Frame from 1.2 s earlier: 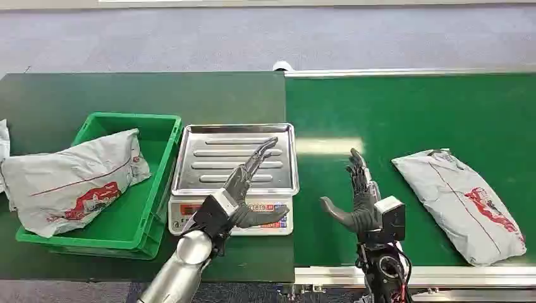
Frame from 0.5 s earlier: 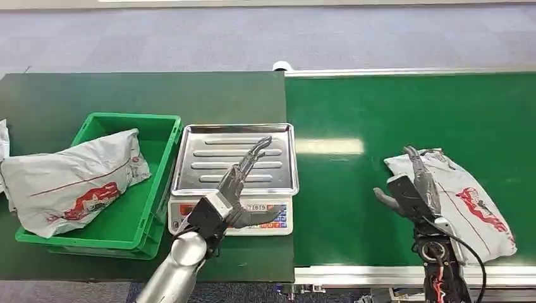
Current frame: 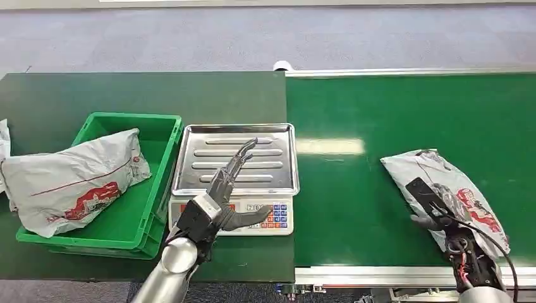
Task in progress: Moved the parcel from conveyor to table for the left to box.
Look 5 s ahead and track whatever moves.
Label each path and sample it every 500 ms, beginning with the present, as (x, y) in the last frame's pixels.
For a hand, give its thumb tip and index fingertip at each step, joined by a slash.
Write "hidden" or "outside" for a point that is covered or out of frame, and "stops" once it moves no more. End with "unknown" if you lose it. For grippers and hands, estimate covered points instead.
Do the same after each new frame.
grey parcel with red print: (447, 202) (452, 186) (457, 171) (462, 156) (389, 143) (307, 156) (278, 168) (269, 168) (260, 168) (251, 170) (243, 175)
left robot hand: (273, 208)/(257, 138) (275, 208)/(260, 138) (278, 208)/(263, 138) (280, 208)/(265, 137) (273, 200)/(252, 130) (271, 200)/(251, 132) (273, 202)/(255, 133) (276, 205)/(260, 136) (280, 208)/(264, 138) (284, 207)/(269, 135) (290, 200)/(272, 124)
right robot hand: (411, 217)/(435, 184) (429, 202)/(444, 177) (446, 187)/(453, 169) (463, 172)/(461, 162) (395, 164)/(389, 151) (319, 169)/(309, 156) (287, 175)/(278, 162) (276, 176)/(267, 162) (265, 177)/(255, 162) (256, 184)/(249, 163) (252, 200)/(251, 165)

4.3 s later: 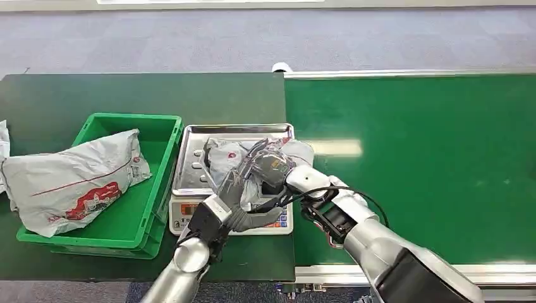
grey parcel with red print: (255, 168) (247, 173) (239, 177) (237, 177) (238, 176) (239, 176) (242, 177) (241, 176) (230, 171) (178, 157) (133, 158)
white parcel with black lettering: hidden hidden hidden hidden (533, 165) (531, 166) (529, 166) (526, 166) (524, 165) (522, 165) (520, 165)
left robot hand: (282, 209)/(267, 140) (288, 202)/(271, 128) (293, 196)/(275, 117) (286, 192)/(265, 121) (275, 188)/(251, 128) (277, 202)/(267, 147) (285, 204)/(293, 175) (281, 196)/(288, 184) (262, 171)/(269, 166) (201, 146)/(209, 141) (165, 137)/(157, 123)
right robot hand: (258, 177)/(249, 162) (254, 194)/(250, 164) (250, 210)/(252, 165) (262, 200)/(275, 144) (279, 183)/(304, 117) (291, 179)/(321, 110) (301, 178)/(334, 114) (306, 182)/(339, 121) (305, 184)/(339, 124) (307, 186)/(342, 128) (309, 188)/(344, 132)

